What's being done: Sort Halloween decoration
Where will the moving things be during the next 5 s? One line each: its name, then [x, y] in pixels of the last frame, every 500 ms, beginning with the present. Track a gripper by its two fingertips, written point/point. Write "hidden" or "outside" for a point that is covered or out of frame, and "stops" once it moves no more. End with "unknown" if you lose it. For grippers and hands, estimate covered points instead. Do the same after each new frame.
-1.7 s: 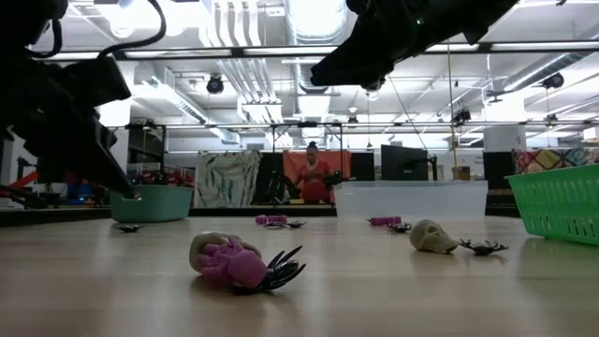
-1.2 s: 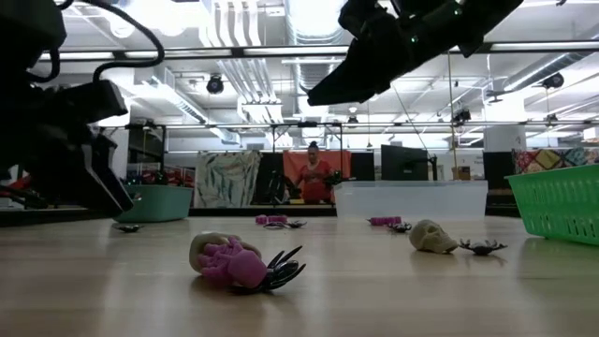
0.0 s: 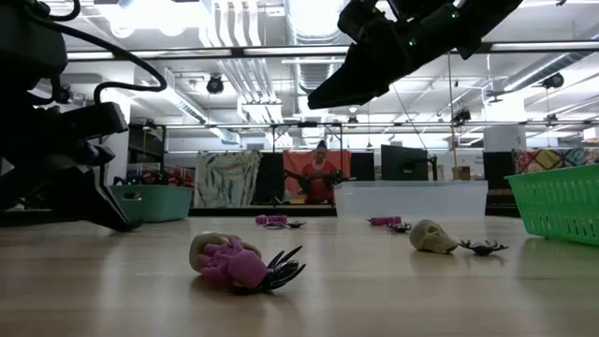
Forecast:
black plastic spider: [126, 228] [126, 228] [125, 228] [124, 228] [153, 179] [182, 130] [206, 91] [209, 93] [212, 95] [217, 109] [251, 155]
robot's left gripper: [123, 228]/[123, 228] [142, 196]/[142, 196] [131, 206]/[129, 206] [129, 227]/[122, 234] [127, 236]/[125, 239] [174, 150]/[174, 150] [204, 85]/[204, 85] [212, 87]/[212, 87] [212, 91]/[211, 91] [210, 105]/[208, 95] [182, 167]/[181, 158]
robot's right gripper: [308, 102]/[308, 107] [308, 102]/[308, 107] [308, 102]/[308, 107] [308, 102]/[308, 107] [308, 102]/[308, 107] [288, 86]/[284, 96] [231, 90]/[227, 100] [214, 91]/[210, 102] [210, 100]/[209, 100] [214, 109]/[214, 109] [259, 160]/[259, 161]

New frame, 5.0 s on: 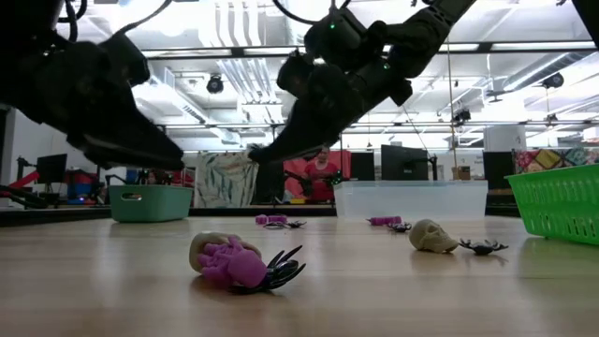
robot's left gripper: [182, 167]/[181, 158] [179, 172]/[178, 163] [181, 172]/[181, 164] [189, 160]/[189, 151] [201, 141]/[202, 132] [189, 146]/[191, 137] [201, 131]/[205, 124] [231, 116]/[235, 110] [256, 143]/[261, 141] [276, 174]/[283, 176] [283, 183]/[290, 187]
robot's right gripper: [259, 160]/[259, 161] [315, 159]/[315, 159] [362, 180]/[363, 180] [352, 175]/[358, 175] [334, 149]/[339, 151] [321, 133]/[324, 135] [316, 122]/[315, 127] [343, 125]/[339, 131] [371, 47]/[365, 55] [383, 43]/[377, 52] [376, 46]/[372, 55]

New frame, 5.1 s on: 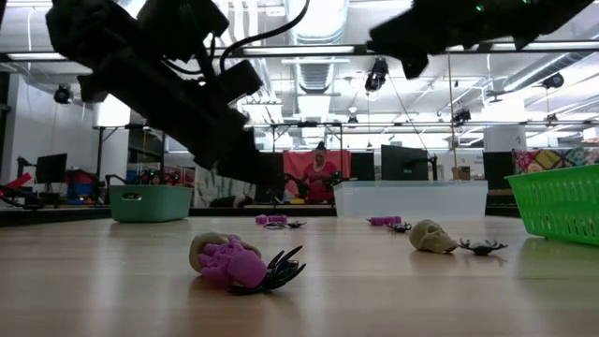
robot's left gripper: [276, 181]/[282, 186] [261, 178]/[265, 184] [274, 139]/[283, 137] [286, 124]/[296, 117] [255, 142]/[261, 137] [230, 145]/[233, 144] [209, 143]/[213, 143] [190, 118]/[195, 117] [187, 117]/[193, 115] [193, 111]/[199, 108] [199, 105]/[205, 100]
robot's right gripper: [367, 36]/[364, 45] [345, 68]/[343, 74] [334, 97]/[337, 100] [356, 121]/[360, 125] [348, 108]/[350, 112] [317, 102]/[319, 104] [283, 157]/[285, 156] [278, 200]/[282, 199] [277, 210]/[283, 208] [278, 226]/[285, 223] [280, 222]/[281, 222]

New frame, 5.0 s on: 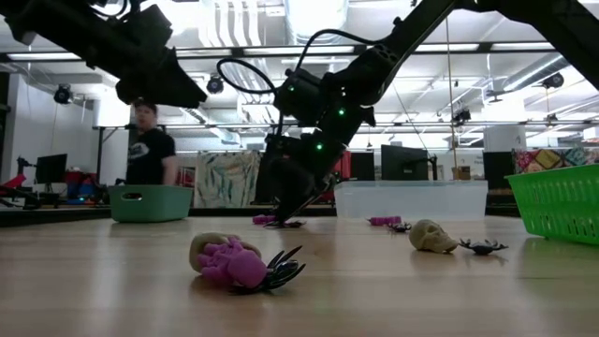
purple toy skeleton: [273, 220] [268, 178] [257, 141] [250, 120] [246, 124] [221, 139] [166, 178] hidden hidden hidden hidden
robot's left gripper: [199, 105]/[205, 100] [202, 105]/[209, 99] [230, 123]/[227, 126] [247, 117]/[245, 120] [244, 118]/[244, 119] [216, 138]/[216, 138] [168, 174]/[168, 174] [153, 180]/[156, 181] [152, 177]/[161, 179] [180, 144]/[187, 142] [228, 83]/[231, 77]
robot's right gripper: [280, 222]/[281, 222] [275, 184]/[275, 184] [258, 130]/[258, 130] [253, 119]/[253, 120] [252, 118]/[252, 122] [262, 108]/[267, 124] [262, 105]/[268, 120] [272, 117]/[278, 131] [302, 134]/[307, 149] [349, 160]/[359, 169] [397, 170]/[402, 173]

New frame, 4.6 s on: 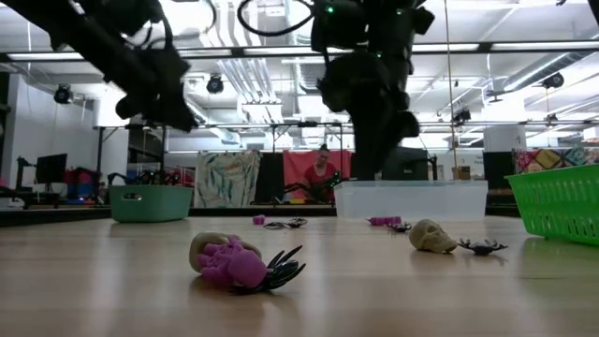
black plastic spider: [399, 227] [399, 227] [399, 227] [398, 227] [397, 226] [390, 228] [387, 229] stops
robot's left gripper: [191, 130]/[197, 127] [234, 79]/[237, 74] [243, 82]/[246, 77] stops
robot's right gripper: [362, 166]/[372, 173] [407, 173]/[405, 175] [405, 206]/[396, 200] [411, 230]/[404, 223] [406, 234]/[404, 232] [389, 216]/[388, 216] [384, 203]/[383, 203] [396, 220]/[382, 215] [396, 240]/[390, 237] [393, 238]/[393, 238] [388, 212]/[388, 212]

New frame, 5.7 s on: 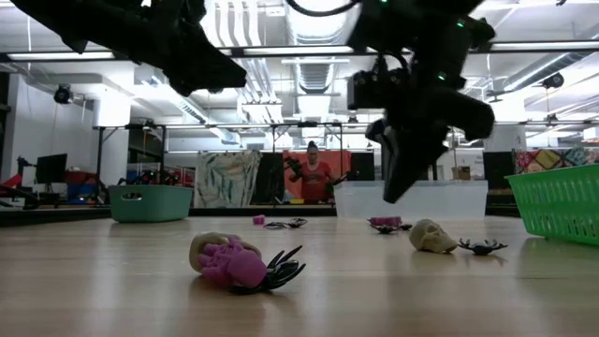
black plastic spider: [385, 228] [385, 228] [385, 228] [405, 229] [487, 229] [489, 228] [489, 228] [489, 228] [488, 227] [469, 225] [411, 228]
robot's left gripper: [245, 83]/[245, 77] [277, 95]/[278, 91] [288, 77]/[290, 73] [288, 76]/[289, 72] [288, 76]/[289, 72] [288, 76]/[289, 72] [288, 78]/[289, 74] stops
robot's right gripper: [390, 202]/[390, 202] [380, 197]/[380, 197] [384, 222]/[374, 216] [388, 249]/[377, 240] [384, 246]/[379, 243] [427, 194]/[427, 194] [455, 198]/[455, 198] [479, 212]/[479, 212] [481, 217]/[481, 217] [464, 229]/[464, 229] [379, 193]/[379, 193]

